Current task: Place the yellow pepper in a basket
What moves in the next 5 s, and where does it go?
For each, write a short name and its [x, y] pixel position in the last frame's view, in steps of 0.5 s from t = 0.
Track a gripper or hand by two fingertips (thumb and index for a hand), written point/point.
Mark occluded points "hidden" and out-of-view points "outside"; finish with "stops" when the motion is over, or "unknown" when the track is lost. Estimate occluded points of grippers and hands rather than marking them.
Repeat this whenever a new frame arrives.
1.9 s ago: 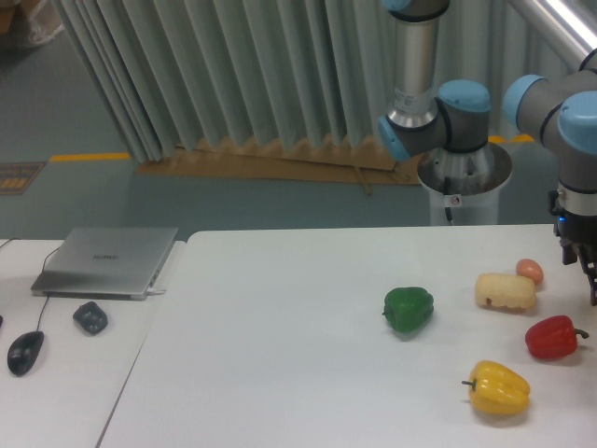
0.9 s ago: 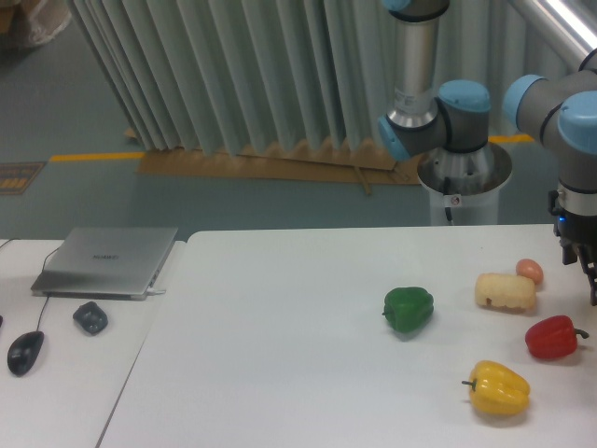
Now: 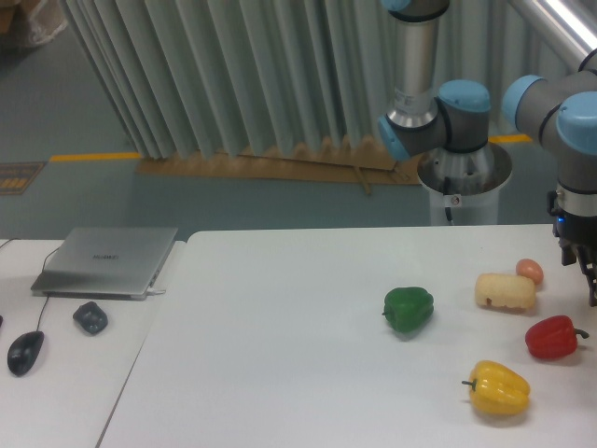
yellow bell pepper: [499, 388] [499, 388] [499, 388] [499, 388] [499, 388] [499, 389] [498, 391] [532, 349] hidden hidden hidden
human hand: outside outside outside outside outside [1, 343]/[9, 329] [7, 346]/[22, 332] stops
gripper: outside/[581, 265] outside/[581, 264] [518, 321]/[490, 288] [507, 383]/[495, 342] [534, 408]/[525, 362] [527, 415]/[518, 369] [521, 411]/[516, 386] [535, 359]/[528, 350] outside outside outside

